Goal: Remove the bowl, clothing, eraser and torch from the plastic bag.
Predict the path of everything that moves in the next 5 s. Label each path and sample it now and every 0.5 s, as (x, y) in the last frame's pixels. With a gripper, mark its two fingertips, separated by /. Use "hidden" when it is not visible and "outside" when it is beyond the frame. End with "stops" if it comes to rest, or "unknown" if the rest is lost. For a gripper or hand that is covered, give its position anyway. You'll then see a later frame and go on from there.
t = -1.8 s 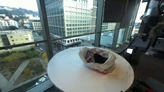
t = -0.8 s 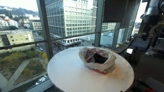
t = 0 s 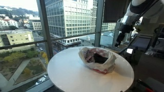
black bowl: (101, 60) (101, 60) (101, 60) (101, 60) (101, 60) (102, 56) (102, 49) (98, 57) (92, 66) (89, 68) (89, 70)
gripper: (118, 45)/(117, 47) (105, 49)/(102, 53) (101, 55)/(99, 59) (101, 58)/(99, 62) (99, 62)/(98, 63) (99, 57)/(99, 57) (101, 46)/(100, 45) (101, 51)/(101, 51) (94, 71)/(94, 72) (90, 74)/(90, 74) (93, 75)/(93, 76)

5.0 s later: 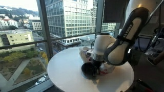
black bowl: (89, 70) (91, 75) stops
gripper: (93, 75)/(93, 76) (89, 67)/(90, 73) (90, 53)/(90, 59) (88, 50)/(86, 55) (90, 51)/(85, 54) (90, 52)/(85, 54) (92, 53)/(87, 56) (91, 56)/(88, 57) (90, 56)/(90, 56) (90, 54)/(89, 55) (88, 51)/(87, 51)

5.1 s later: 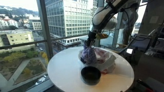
purple patterned clothing: (89, 54) (81, 48) (71, 52) (70, 57) (69, 62) (68, 66) stops
gripper: (88, 49)/(87, 49) (83, 36)/(82, 37) (72, 39)/(71, 40) (74, 42)/(73, 43) (67, 55)/(67, 56) (67, 54)/(65, 59) (68, 45)/(64, 51) (83, 41)/(79, 46) (94, 47)/(90, 51) (99, 54)/(94, 58) (98, 61)/(93, 64)

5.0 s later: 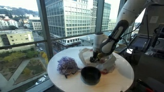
dark rectangular eraser: (96, 62) (96, 62) (95, 62) (93, 60) (88, 56) (83, 51) (80, 58) (78, 65) (77, 70) (77, 71) (76, 72)
gripper: (98, 61)/(93, 64) (96, 63)/(90, 64) (95, 62)/(91, 64) (93, 61)/(89, 62) (91, 52)/(88, 54) (80, 47)/(77, 50) (76, 58)/(74, 62) (72, 65)/(72, 69) (70, 63)/(71, 70) (74, 54)/(74, 61) (86, 49)/(84, 53)

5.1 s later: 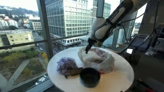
small torch with strap: (98, 62) (98, 62) (98, 62) (98, 62) (99, 63) (99, 63) (99, 63) (95, 58) (87, 51) (85, 58) (87, 67)
gripper: (90, 49)/(87, 53) (99, 55)/(94, 57) (98, 59)/(92, 60) (103, 61)/(96, 62) (102, 62)/(96, 63) (102, 62)/(98, 63) (101, 62)/(99, 62) (94, 58)/(92, 59) (84, 48)/(83, 49) (80, 57)/(79, 58) (82, 66)/(82, 68)

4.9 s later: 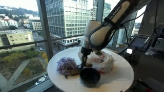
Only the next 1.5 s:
small torch with strap: (86, 66) (88, 72) (89, 78) (89, 79)
gripper: (82, 65)/(82, 67) (83, 70)/(84, 72) (84, 70)/(86, 75) (84, 61)/(86, 68)

